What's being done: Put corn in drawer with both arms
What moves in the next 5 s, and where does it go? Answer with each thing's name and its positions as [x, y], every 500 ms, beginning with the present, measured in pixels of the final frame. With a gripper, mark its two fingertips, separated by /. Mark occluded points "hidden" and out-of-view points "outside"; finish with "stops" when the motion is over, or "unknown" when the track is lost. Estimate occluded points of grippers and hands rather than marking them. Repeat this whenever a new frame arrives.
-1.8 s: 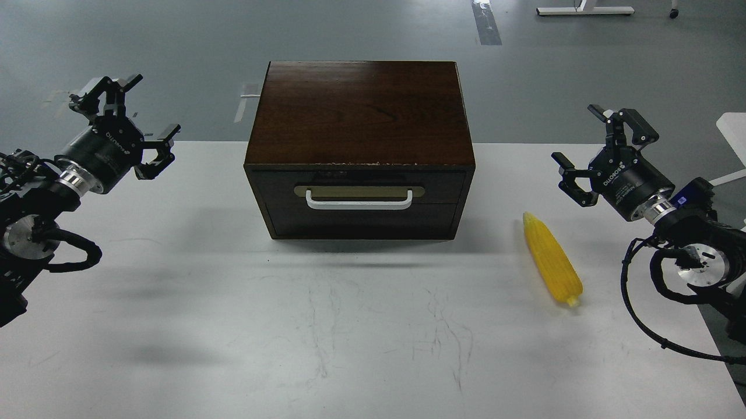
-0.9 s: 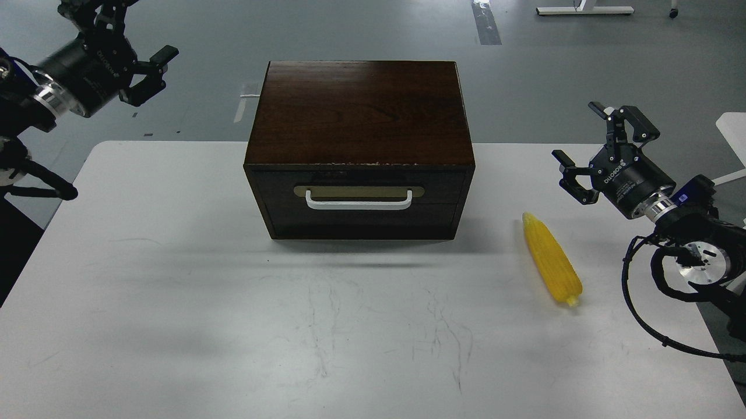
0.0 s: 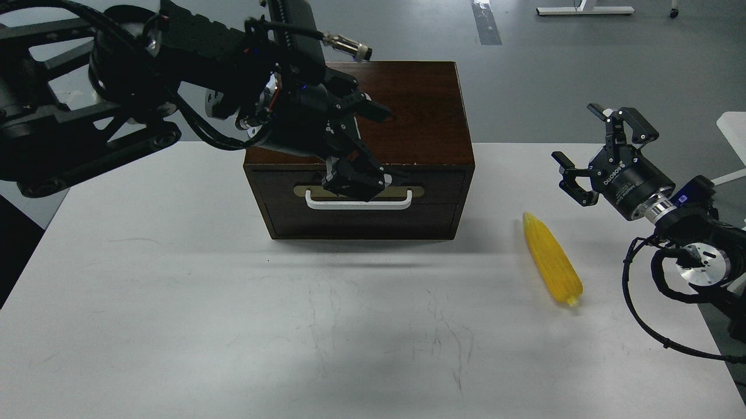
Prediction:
robot's left gripper: [402, 182]/[387, 124] [405, 246]/[406, 187] [397, 234]/[394, 180] [374, 242]/[370, 190] [357, 242]/[353, 191] [351, 244]/[347, 193] [354, 247]/[350, 196] [355, 246]/[350, 195] [355, 247]/[354, 196] [355, 252]/[356, 200] [353, 264]/[356, 212]
robot's right gripper: [591, 108]/[557, 152] [595, 111]/[561, 155] [600, 112]/[566, 155] [602, 113]/[568, 156] [602, 116]/[568, 159] [602, 118]/[568, 161] [602, 118]/[569, 161] [602, 120]/[569, 163] [603, 121]/[569, 164] [603, 126]/[570, 168] [607, 127]/[574, 170]

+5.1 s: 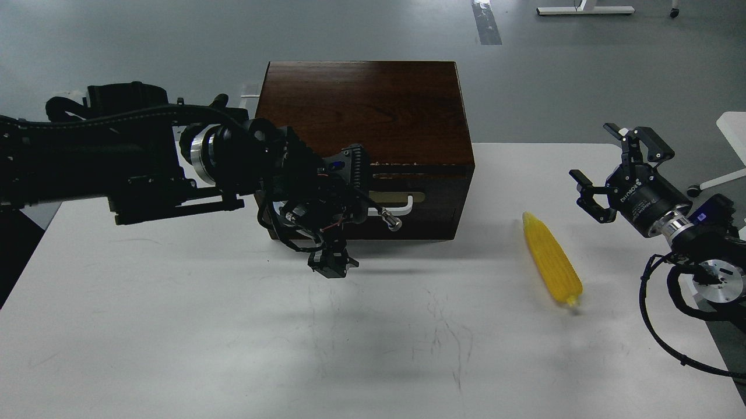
wooden drawer with white handle: [359, 194] [359, 209] [359, 219] stops
robot's left gripper: [354, 267]/[358, 214] [372, 301]/[378, 246] [366, 311]/[373, 254] [367, 320]/[377, 263] [370, 311]/[381, 253] [383, 296]/[395, 232] [435, 67]/[404, 75] outside/[180, 35] [107, 61]/[149, 109] [123, 65]/[165, 112] [116, 54]/[162, 101]
robot's right gripper: [608, 127]/[575, 170] [608, 128]/[575, 171] [609, 128]/[575, 171] [609, 128]/[576, 170] [609, 128]/[576, 170] [608, 131]/[575, 173] [617, 138]/[584, 180] [625, 142]/[593, 184] [623, 147]/[604, 191] [577, 189]/[607, 204] [540, 245]/[573, 247]

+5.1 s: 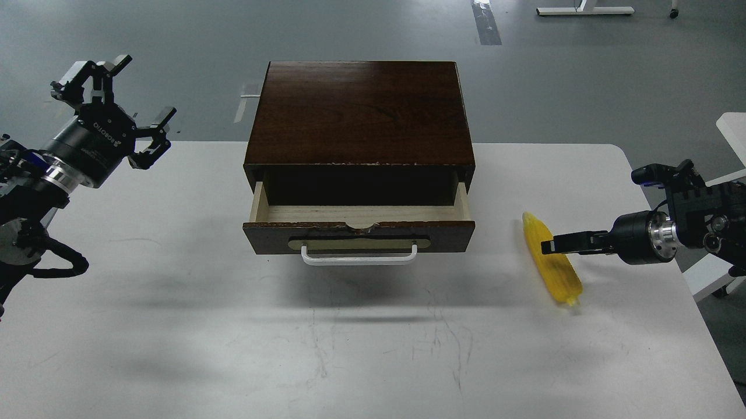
yellow corn cob: [552, 260] [552, 260] [537, 248] [468, 183] [398, 118] [349, 136] [352, 164] [362, 188] [373, 200] stops
robot's right gripper: [544, 249]/[578, 251] [540, 262]/[565, 262] [545, 269]/[550, 269] [550, 162]/[556, 162] [423, 84]/[429, 80] [342, 163]/[345, 155] [359, 187]/[360, 178] [380, 204]/[381, 191] [388, 218]/[390, 196] stops

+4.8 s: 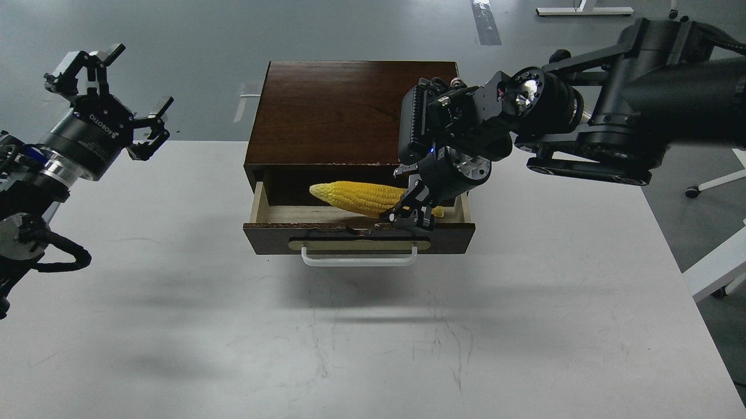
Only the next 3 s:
robot's left gripper: [111, 43]/[160, 90] [111, 43]/[160, 90] [112, 43]/[161, 91] [112, 43]/[161, 91] [111, 43]/[160, 90] [119, 47]/[167, 94] [128, 58]/[175, 104]
robot's right gripper: [388, 222]/[391, 194] [387, 222]/[391, 189] [386, 221]/[390, 187] [346, 177]/[359, 137] outside/[404, 5] [540, 39]/[524, 86] [553, 97]/[524, 140]

